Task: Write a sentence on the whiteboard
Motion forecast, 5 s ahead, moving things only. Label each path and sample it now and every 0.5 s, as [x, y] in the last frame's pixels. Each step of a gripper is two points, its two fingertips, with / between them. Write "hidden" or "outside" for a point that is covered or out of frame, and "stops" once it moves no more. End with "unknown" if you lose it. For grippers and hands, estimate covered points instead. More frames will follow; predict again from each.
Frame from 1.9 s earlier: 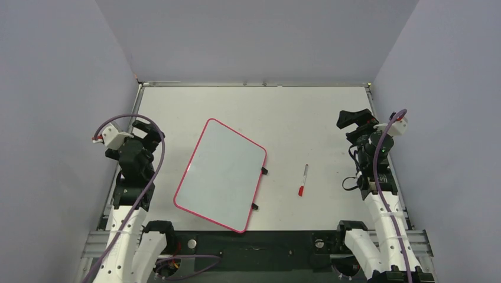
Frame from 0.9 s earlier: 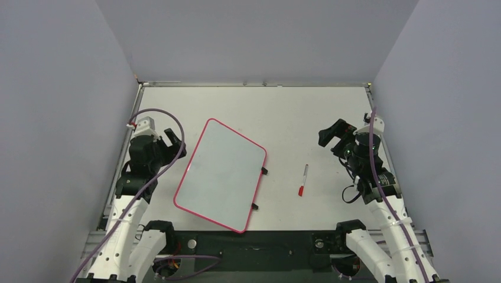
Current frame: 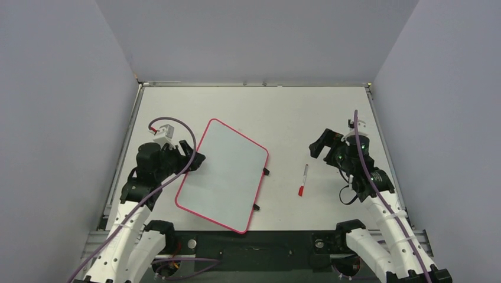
red-framed whiteboard: [225, 176] [225, 176] [238, 170] [244, 165] stops
white marker pen: [304, 179] [304, 179] [304, 179] [304, 179] [308, 170] [314, 158] [319, 146] [322, 143] [323, 142] [321, 145] [320, 148]
red marker cap: [301, 191] [301, 191] [301, 191] [301, 191] [303, 183] [306, 171] [309, 160] [311, 157] [312, 155] [308, 154] [304, 154]
robot's left gripper: [191, 158]/[204, 156] [202, 153]/[210, 152] [227, 138]/[234, 139] [241, 123]/[250, 127] [232, 119]/[246, 125] [232, 114]/[247, 122] [270, 132]/[284, 145] [298, 147]/[307, 158] [313, 150]/[318, 159] [315, 155]/[316, 157] [311, 159]/[312, 162]
robot's right gripper: [310, 146]/[332, 153] [306, 165]/[327, 174] [307, 168]/[323, 176] [303, 171]/[314, 176] [305, 169]/[307, 169] [316, 166]/[318, 167] [326, 135]/[327, 136] [328, 133]/[330, 134] [327, 131]/[329, 133] [329, 128]/[331, 130] [309, 136]/[318, 139]

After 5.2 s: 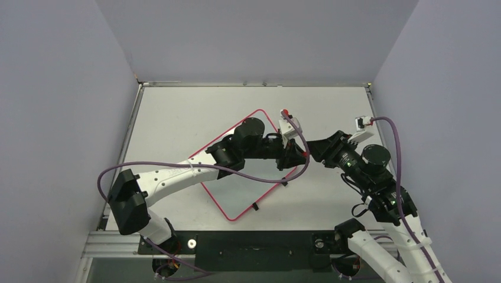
white marker pen: [319, 149] [317, 155] [316, 156] [317, 156] [319, 155] [331, 157] [359, 156] [371, 158] [376, 159] [377, 158] [372, 154]
red marker cap: [302, 154] [297, 158] [295, 159] [294, 159] [297, 158] [287, 170] [299, 191] [307, 193] stops
robot's left gripper: [308, 157]/[309, 160] [300, 162]/[300, 165] [298, 162]/[298, 166] [295, 159]/[297, 166] [299, 163]/[300, 166] [290, 165]/[291, 168] [305, 185]/[306, 187] [312, 192]/[313, 195] [311, 189]/[316, 196] [313, 180]/[320, 190] [278, 147]/[286, 156]
robot's right gripper: [305, 143]/[311, 144] [300, 152]/[305, 152] [300, 150]/[302, 150] [302, 150]/[303, 150] [303, 149]/[304, 149] [324, 149]/[326, 151] [351, 152]/[353, 155] [370, 152]/[372, 155] [371, 153]/[373, 155] [375, 150]/[377, 153] [370, 145]/[372, 148]

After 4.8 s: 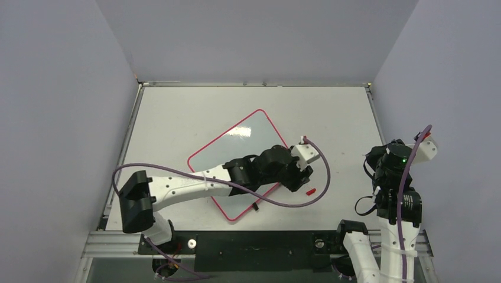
red-framed whiteboard: [244, 164] [244, 164] [244, 164] [244, 164] [245, 164] [251, 162] [255, 160] stops
white marker pen: [379, 156] [359, 151] [333, 154] [327, 155] [324, 155] [322, 156] [312, 161] [298, 167] [279, 164] [266, 160] [262, 159]
robot's left gripper: [302, 168]/[309, 178] [220, 113]/[232, 119] [206, 128]/[221, 132] [216, 139]/[225, 141] [223, 148]/[227, 149] [236, 145]/[237, 146] [239, 143]/[240, 144] stops
robot's right gripper: [375, 148]/[377, 150] [353, 143]/[355, 145] [326, 148]/[328, 149] [318, 150]/[320, 151] [314, 151]/[316, 151] [313, 153]/[315, 153] [302, 156]/[304, 156] [286, 165]/[287, 164] [268, 164]/[270, 163] [251, 156]/[253, 155] [251, 155]/[253, 153]

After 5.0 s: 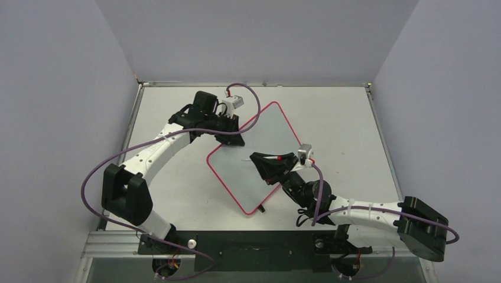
white marker pen: [262, 159] [259, 156] [253, 160] [248, 161] [245, 161] [244, 162] [244, 165] [246, 165] [247, 164] [249, 165] [248, 172]
robot's right gripper: [251, 155]/[253, 153] [247, 151]/[249, 149] [240, 159]/[241, 157] [236, 158]/[237, 156] [235, 157]/[236, 155] [232, 160]/[234, 158] [232, 163]/[234, 161] [234, 163]/[236, 161] [237, 159]/[239, 157] [241, 161]/[243, 160] [238, 168]/[240, 167]

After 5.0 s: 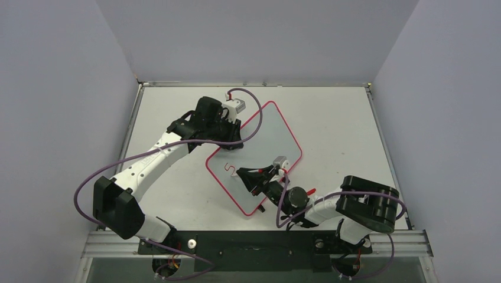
white marker pen: [247, 173] [238, 170] [248, 163] [251, 163] [251, 162] [251, 163] [248, 163] [246, 163] [246, 165] stops
robot's right gripper: [237, 170]/[239, 168] [228, 167]/[230, 165] [237, 159]/[239, 157] [243, 159]/[245, 157] [242, 159]/[244, 157] [241, 160]/[243, 158] [239, 160]/[241, 158] [235, 160]/[237, 158] [236, 164]/[238, 162] [238, 168]/[240, 166] [235, 164]/[237, 162]

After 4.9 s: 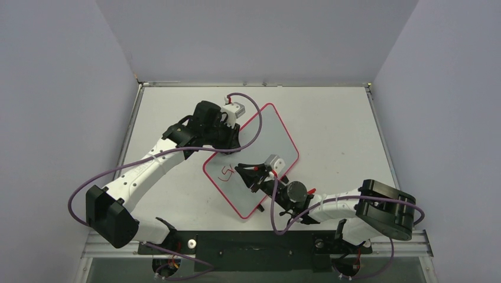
white marker pen: [247, 169] [245, 165] [246, 164] [248, 165] [248, 164] [247, 160] [247, 157] [256, 154] [264, 152] [268, 150] [262, 151]
robot's right gripper: [236, 165]/[238, 163] [235, 158]/[237, 156] [239, 159]/[241, 157] [242, 162]/[245, 161] [239, 159]/[241, 157] [236, 153]/[239, 151] [239, 151]/[241, 149] [246, 159]/[248, 157] [254, 154]/[256, 152] [259, 146]/[261, 145] [253, 150]/[255, 148]

